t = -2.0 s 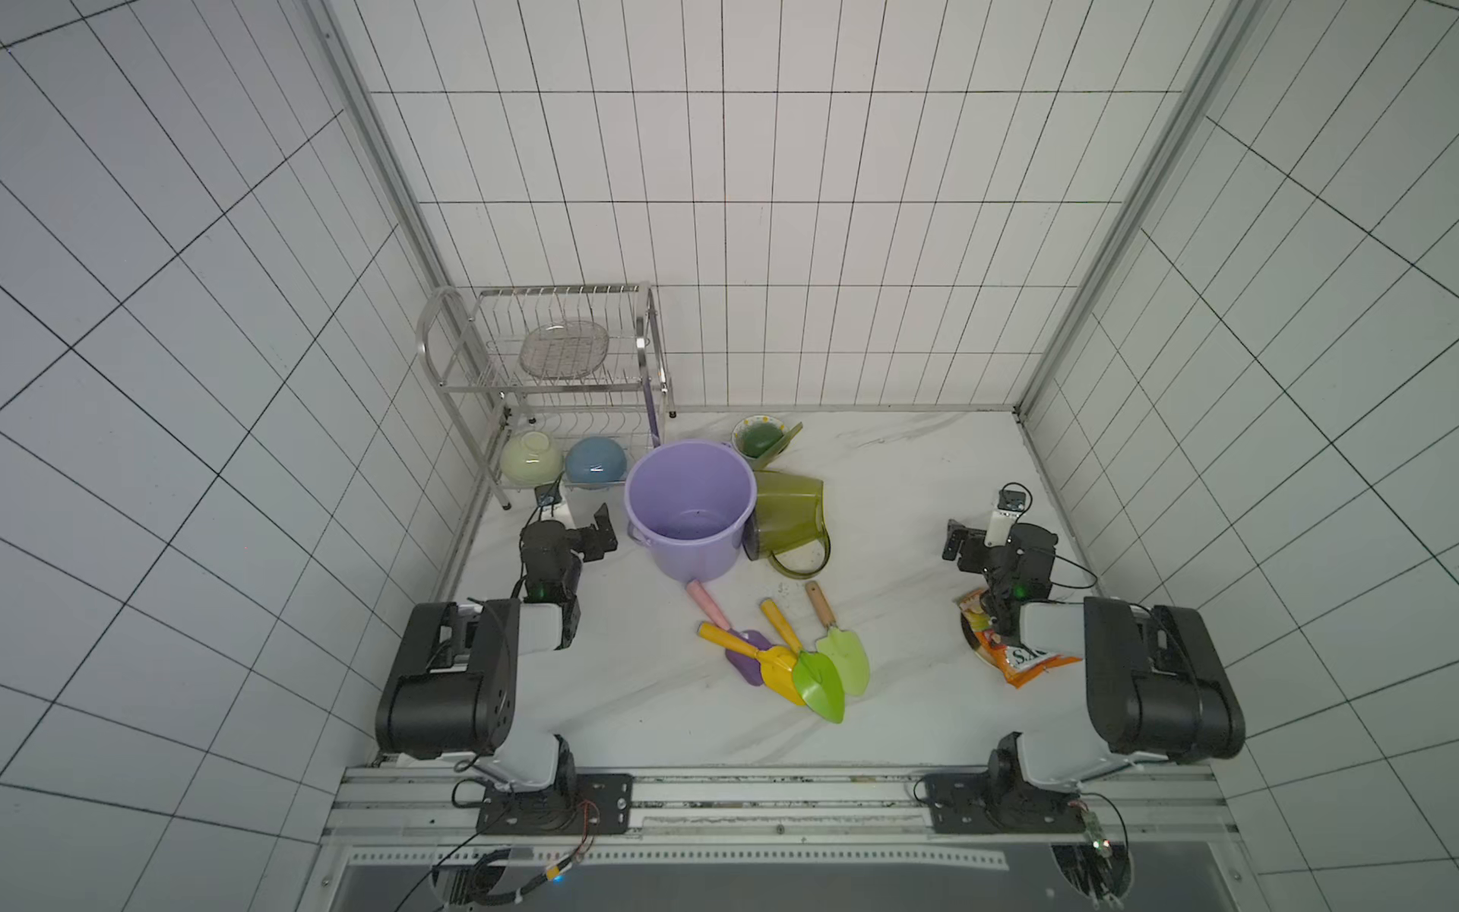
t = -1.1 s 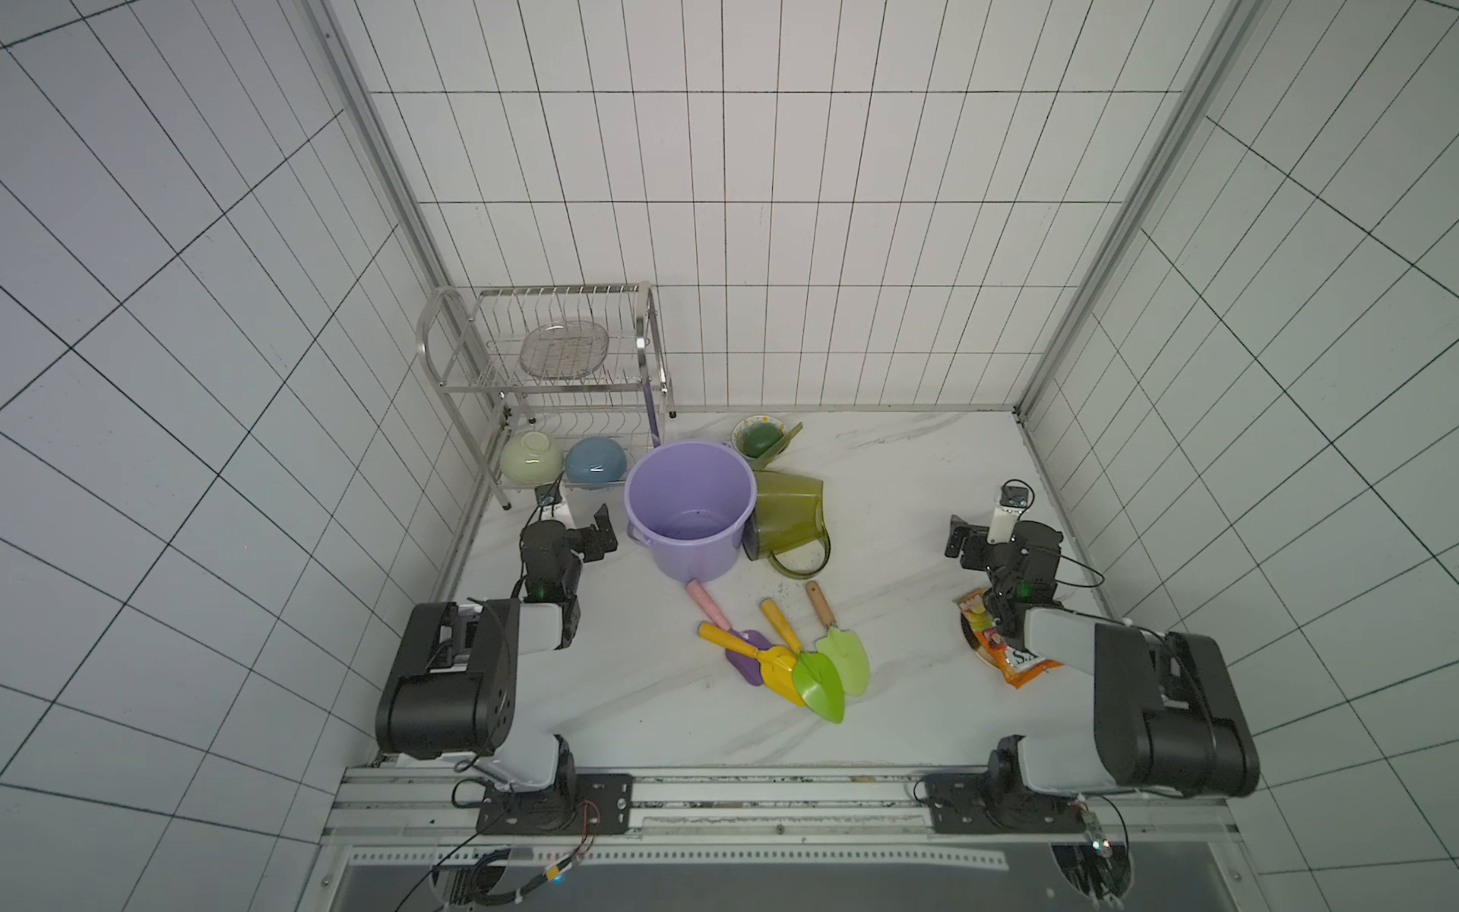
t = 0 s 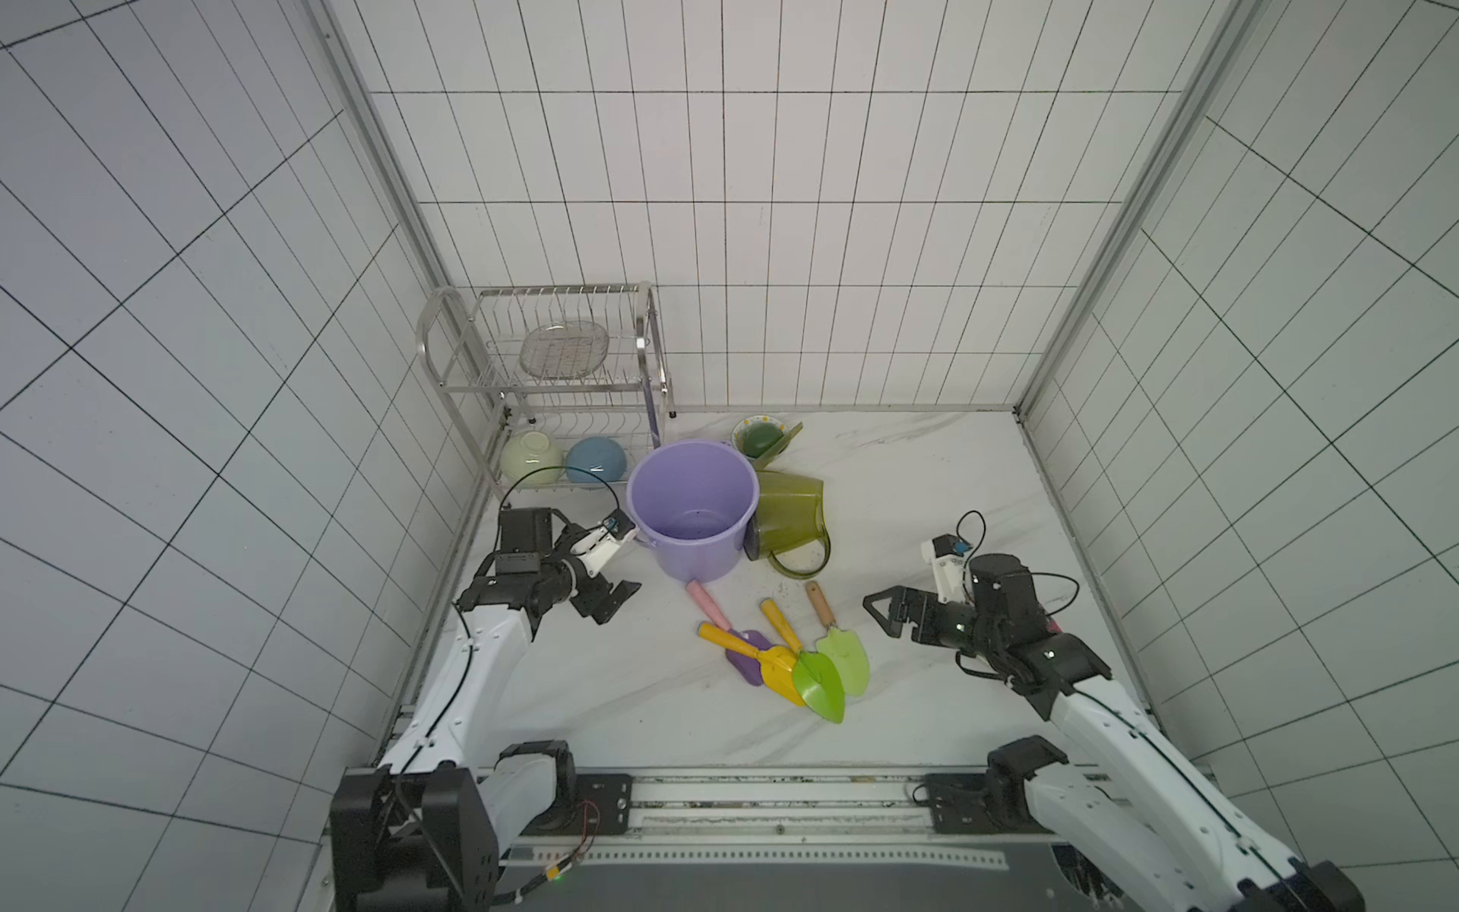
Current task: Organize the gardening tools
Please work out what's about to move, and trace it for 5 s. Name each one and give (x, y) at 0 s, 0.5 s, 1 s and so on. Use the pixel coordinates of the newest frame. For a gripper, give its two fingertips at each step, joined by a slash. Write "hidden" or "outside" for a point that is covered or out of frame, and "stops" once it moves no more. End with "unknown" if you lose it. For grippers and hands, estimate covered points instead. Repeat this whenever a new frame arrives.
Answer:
yellow plastic shovel: (759, 663) (759, 663) (759, 663) (759, 663) (759, 663) (759, 657) (753, 636) (748, 595) (750, 592) (751, 588) (765, 578)
robot's left gripper: (601, 543)/(636, 585) (666, 617)/(667, 668) (715, 632)/(712, 669) (739, 628)/(738, 659) (743, 637)/(743, 661) (743, 645)/(742, 658) (733, 637)/(733, 650) (716, 591)/(719, 604) (717, 601)/(720, 613) (717, 600)/(721, 612) (711, 588)/(722, 621)
robot's right gripper: (863, 603)/(903, 610) (857, 614)/(894, 622) (857, 623)/(890, 632) (858, 626)/(889, 635) (858, 627)/(888, 634) (859, 626)/(888, 634) (856, 620)/(884, 628) (828, 600)/(850, 615) (790, 581)/(800, 592) (773, 584)/(776, 586) (774, 576)/(775, 576)

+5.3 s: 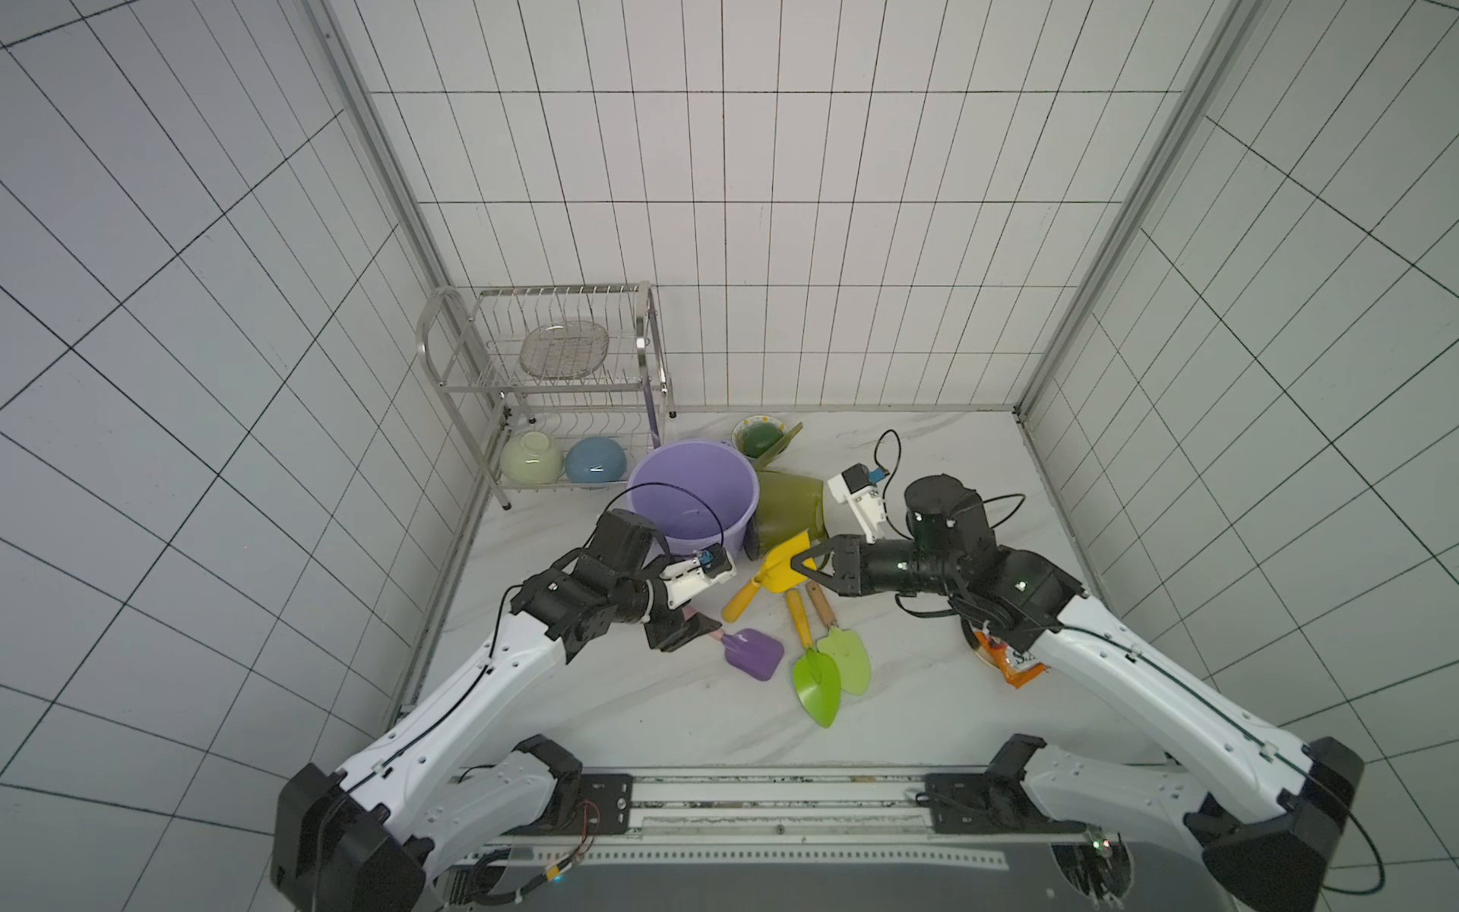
yellow plastic shovel: (773, 572) (776, 508) (745, 464) (725, 483) (716, 502) (697, 515) (682, 527) stops
robot's left gripper: (703, 584)/(717, 624) (692, 623)/(702, 662) (687, 647)/(696, 686) (686, 657)/(693, 697) (683, 659)/(691, 699) (682, 658)/(689, 698) (688, 638)/(692, 678) (703, 620)/(702, 655) (705, 622)/(700, 653) (712, 617)/(707, 645) (711, 624)/(708, 638)
robot's right gripper: (791, 563)/(794, 563) (791, 497)/(794, 495) (738, 446)/(741, 444) (715, 479)/(718, 476) (704, 496)/(707, 494) (695, 502)/(706, 495) (707, 508)/(736, 493) (757, 535)/(792, 521) (798, 567)/(834, 551) (803, 582)/(838, 570) (816, 581)/(852, 572)

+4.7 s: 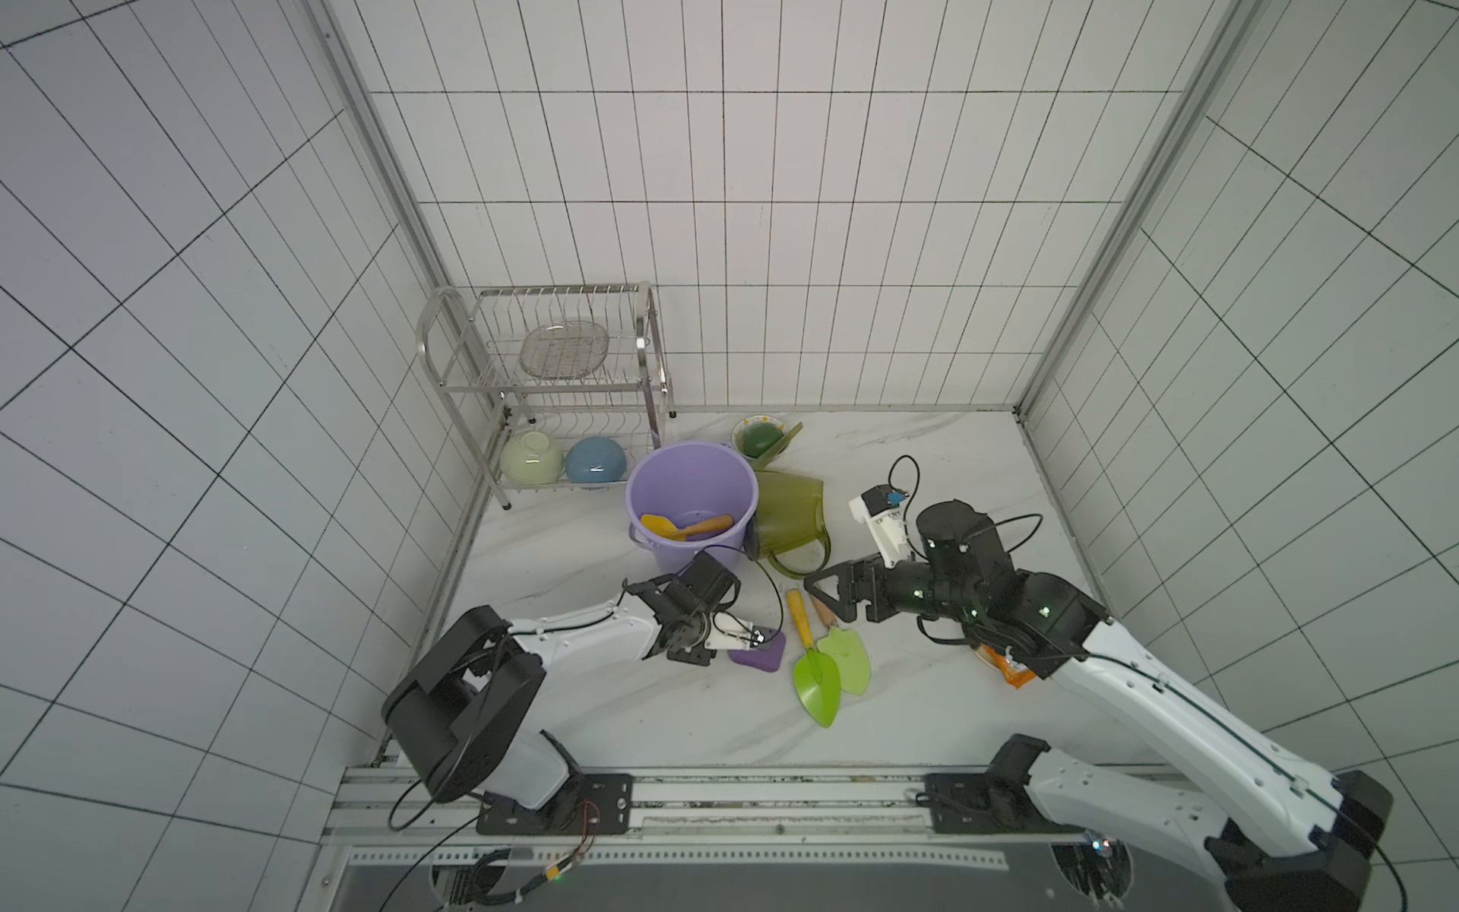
purple shovel with pink handle: (739, 641) (737, 635) (733, 628) (730, 622) (733, 614) (737, 609) (739, 609) (773, 593) (789, 506) (757, 470) (718, 497)
robot's left gripper: (712, 620)/(708, 641) (709, 627)/(708, 639) (703, 623)/(702, 635) (698, 622)/(698, 635) (700, 614)/(702, 626) (701, 609)/(703, 621) (699, 602)/(703, 625) (696, 602)/(702, 640) (694, 621)/(699, 659) (697, 634)/(701, 671) (694, 646)/(699, 683)
robot's right gripper: (805, 583)/(841, 572) (819, 586)/(856, 579) (822, 595)/(859, 581) (800, 611)/(831, 603) (766, 597)/(787, 599) (758, 596)/(768, 598) (764, 595)/(765, 595) (802, 571)/(804, 571) (818, 485)/(820, 484) (771, 444)/(773, 442) (712, 459)/(714, 457)

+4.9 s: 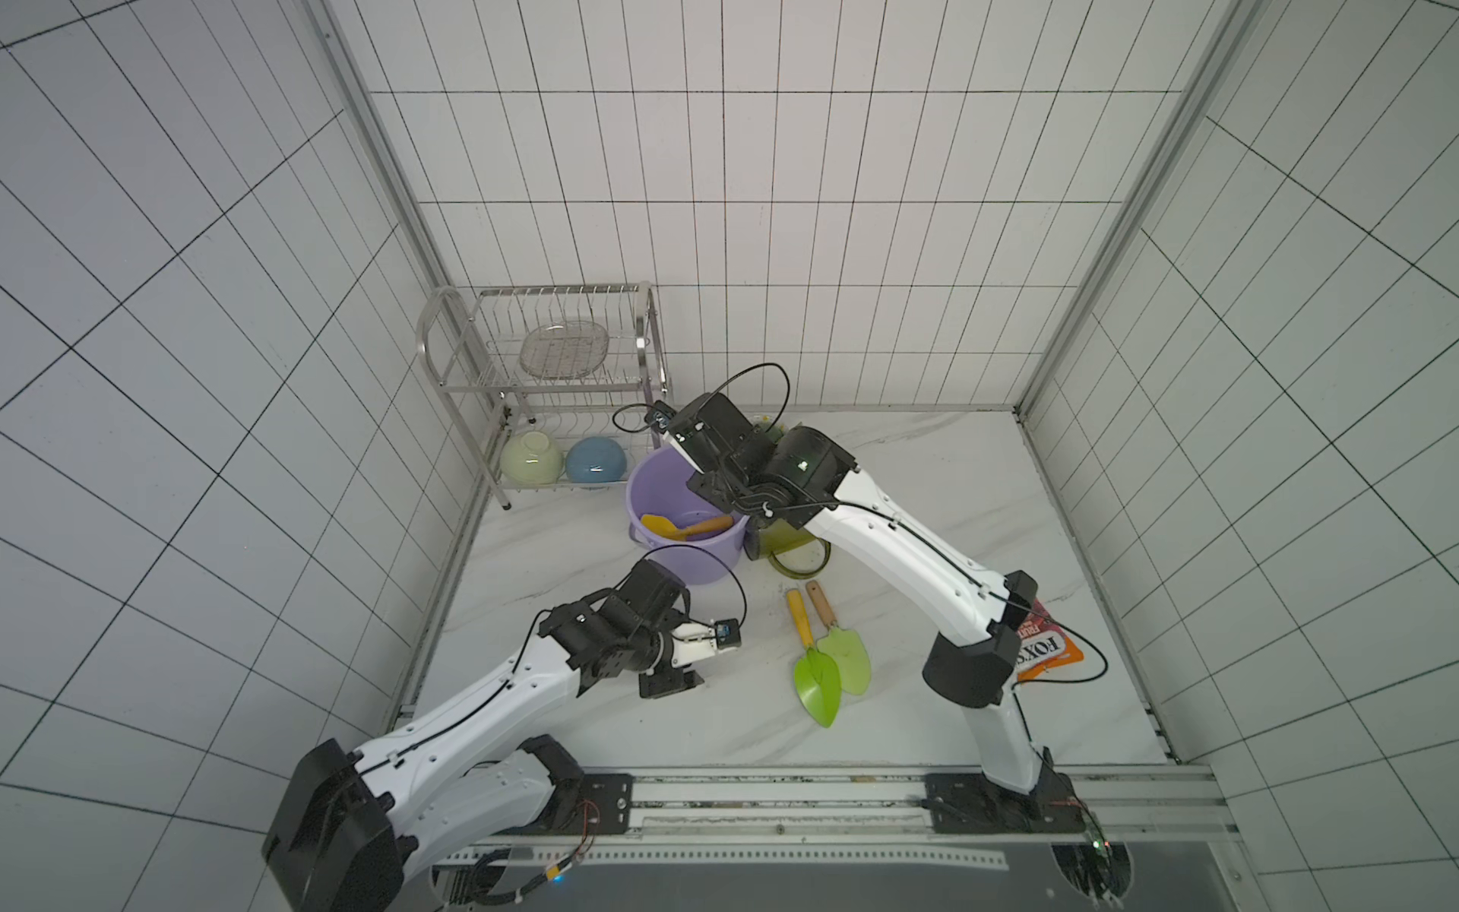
purple shovel with pink handle: (718, 497) hidden hidden hidden (695, 529) stops
green trowel with yellow handle: (812, 668) (812, 668) (812, 668) (812, 668) (812, 668) (812, 668) (812, 668) (812, 668) (814, 664) (815, 661) (805, 698)
robot's right gripper: (718, 451)/(719, 449) (699, 499)/(700, 497) (690, 516)/(692, 503) (685, 526)/(693, 494) (713, 521)/(737, 484) (785, 545)/(824, 529) (792, 606)/(828, 598) (782, 627)/(811, 619) (789, 628)/(804, 624) (787, 622)/(799, 618) (766, 659)/(775, 658)

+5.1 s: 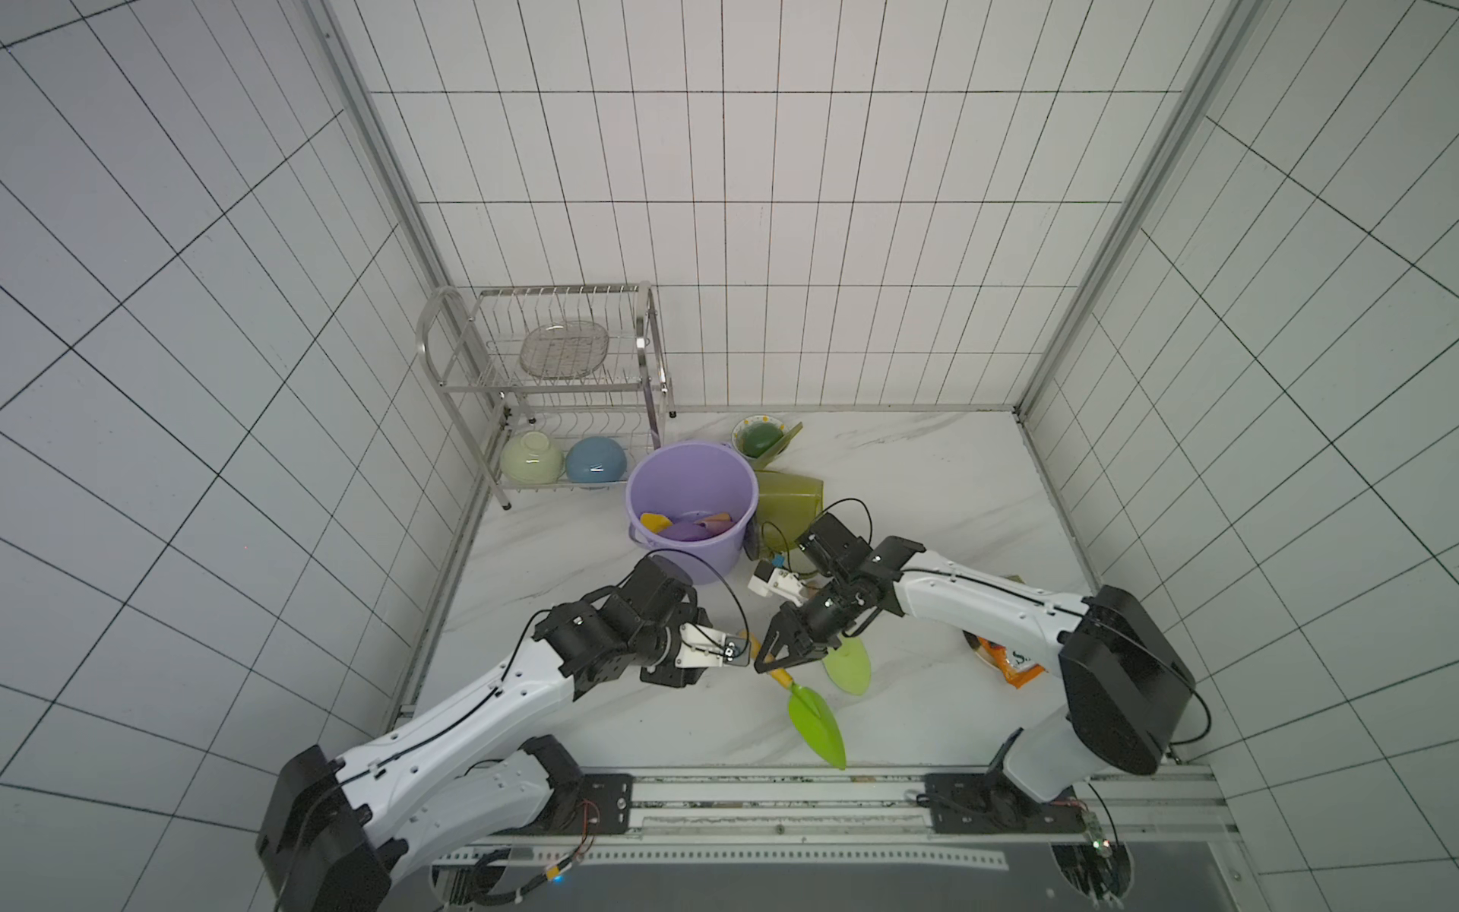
green trowel with yellow handle: (802, 707) (777, 723) (770, 706) (776, 683) (768, 663) (750, 623) (744, 592) (737, 586) (742, 585) (771, 582) (793, 545)
robot's left gripper: (708, 627)/(704, 663) (714, 635)/(708, 671) (718, 647)/(712, 677) (715, 656)/(711, 675) (706, 661)/(706, 680) (690, 638)/(694, 655) (678, 599)/(684, 616) (675, 594)/(681, 611) (673, 593)/(679, 609) (676, 594)/(687, 624) (682, 624)/(690, 660)
robot's right gripper: (757, 670)/(764, 670) (729, 690)/(736, 692) (718, 681)/(725, 684) (721, 676)/(728, 679) (772, 587)/(787, 590) (807, 550)/(830, 560) (805, 554)/(827, 595) (785, 565)/(793, 594) (774, 566)/(774, 570) (800, 559)/(801, 562) (827, 509)/(829, 511)

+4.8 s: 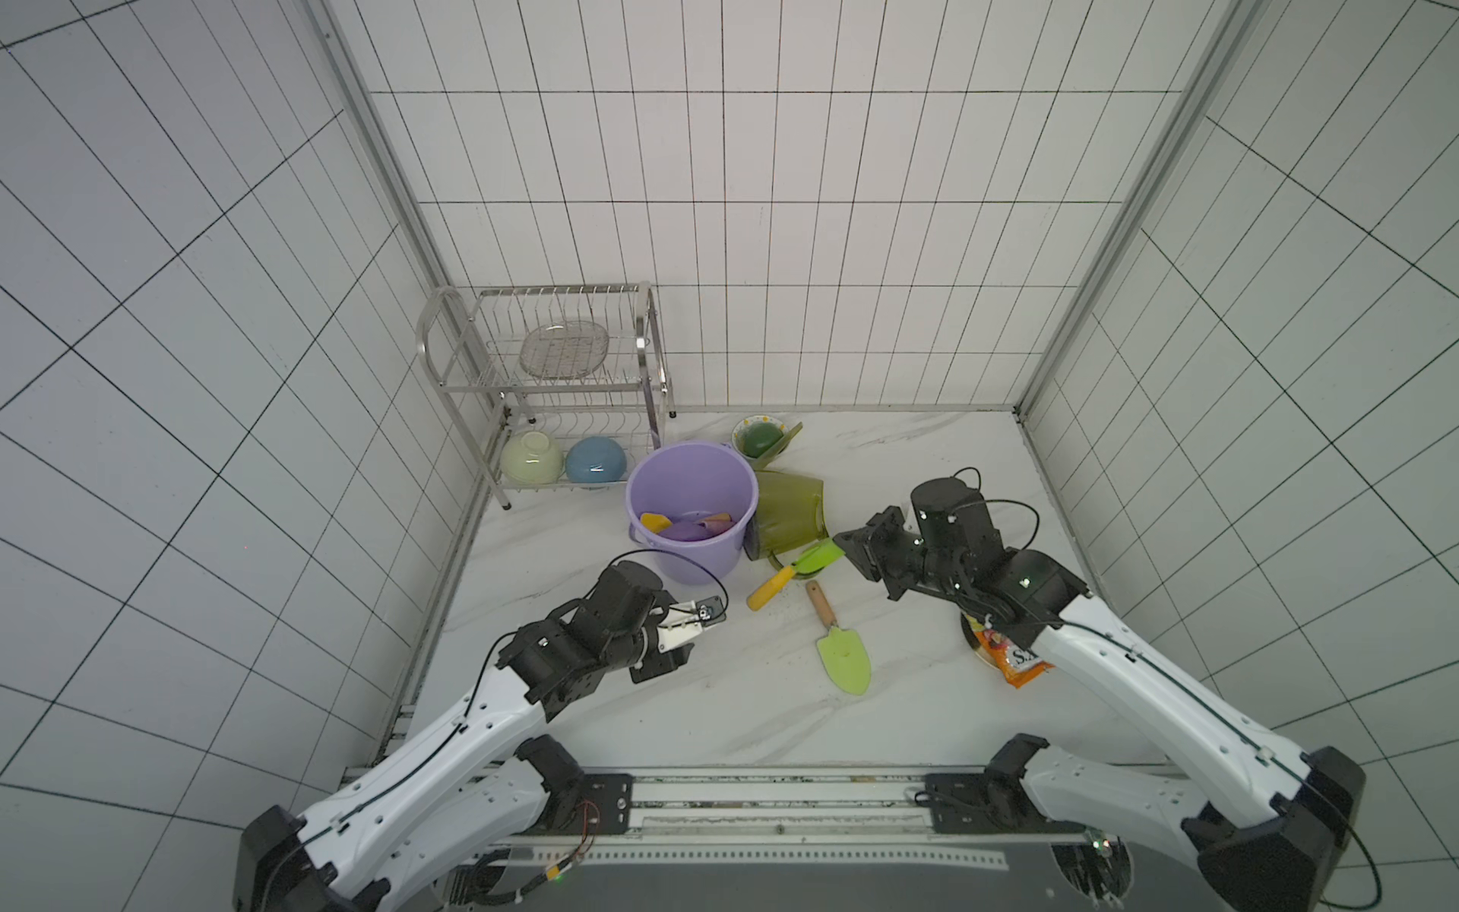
green trowel with yellow handle: (800, 570) (782, 508) (758, 471) (733, 469) (728, 485) (725, 497) (725, 506) stops
robot's left gripper: (678, 608)/(689, 644) (686, 636)/(693, 673) (693, 651)/(699, 688) (694, 658)/(700, 696) (693, 657)/(698, 695) (690, 650)/(697, 687) (690, 648)/(697, 685) stops
robot's right gripper: (834, 541)/(835, 543) (816, 472)/(819, 473) (745, 461)/(748, 459) (713, 449)/(715, 448) (709, 476)/(711, 474) (707, 484)/(717, 476) (702, 487)/(730, 470) (779, 550)/(810, 534) (816, 605)/(850, 592) (807, 611)/(831, 602) (817, 610)/(829, 605)

